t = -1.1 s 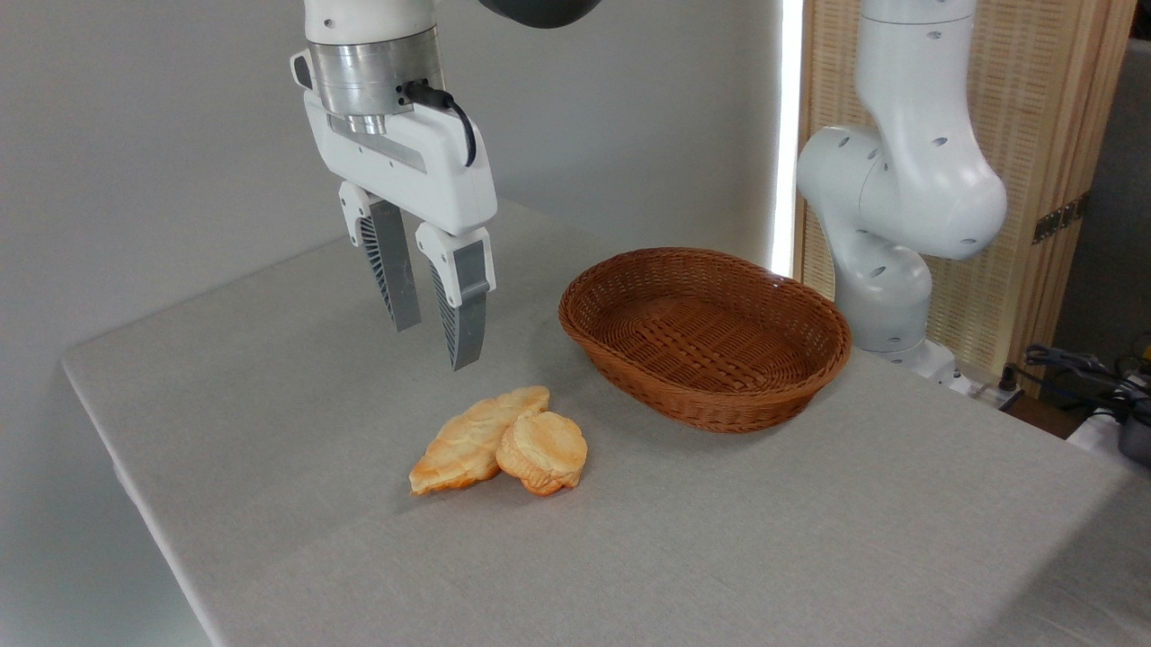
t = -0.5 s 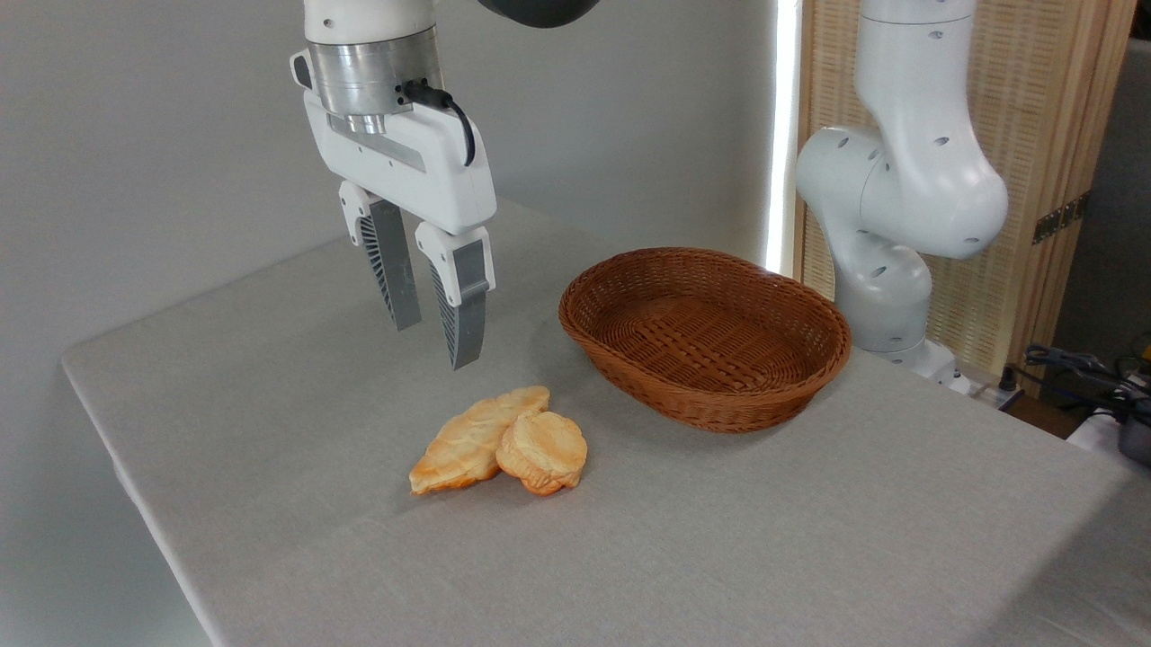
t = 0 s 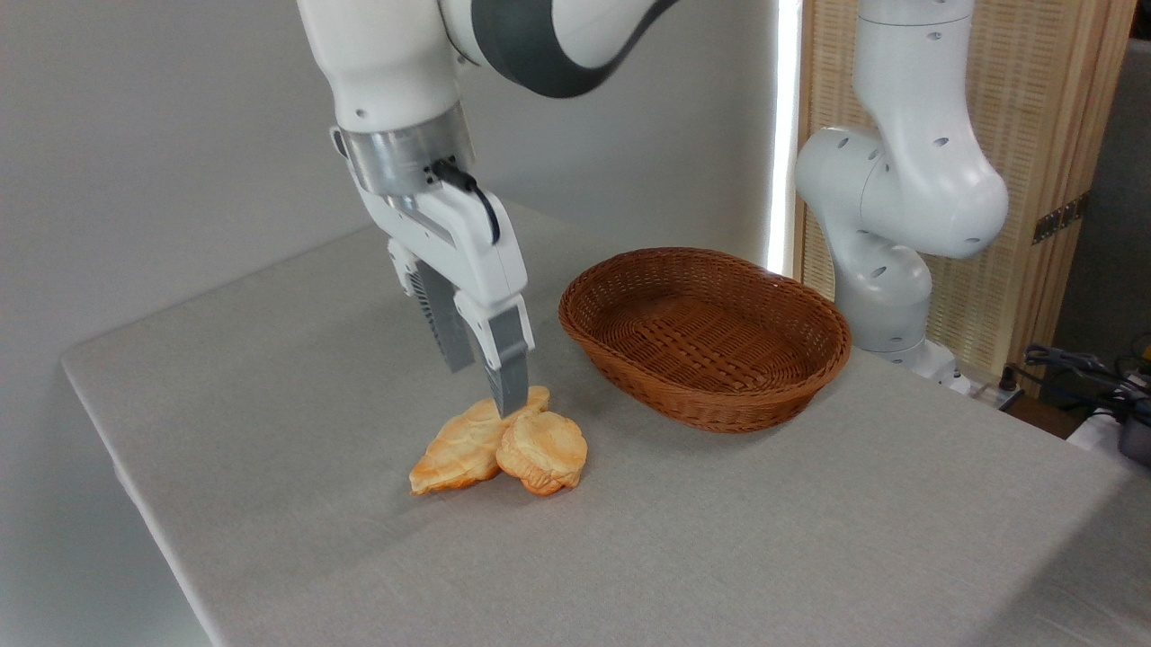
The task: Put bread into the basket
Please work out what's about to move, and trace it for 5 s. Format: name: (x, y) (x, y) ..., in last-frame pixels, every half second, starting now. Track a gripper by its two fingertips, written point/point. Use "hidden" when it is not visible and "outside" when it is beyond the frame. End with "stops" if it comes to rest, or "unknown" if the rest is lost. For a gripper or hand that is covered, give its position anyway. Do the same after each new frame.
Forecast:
round bread roll: (541, 451) (541, 451) (541, 451) (541, 451) (541, 455) (553, 426) (597, 334) (648, 316) (651, 340) stops
robot gripper: (514, 412)/(462, 368) (545, 449)/(522, 395) (545, 469)/(538, 403) (538, 482)/(536, 415) (538, 474)/(536, 422) (552, 436)/(547, 396) (598, 341)/(587, 308) (654, 325)/(637, 284) (668, 340)/(646, 283) (603, 337)/(586, 286) (529, 336)/(516, 295)

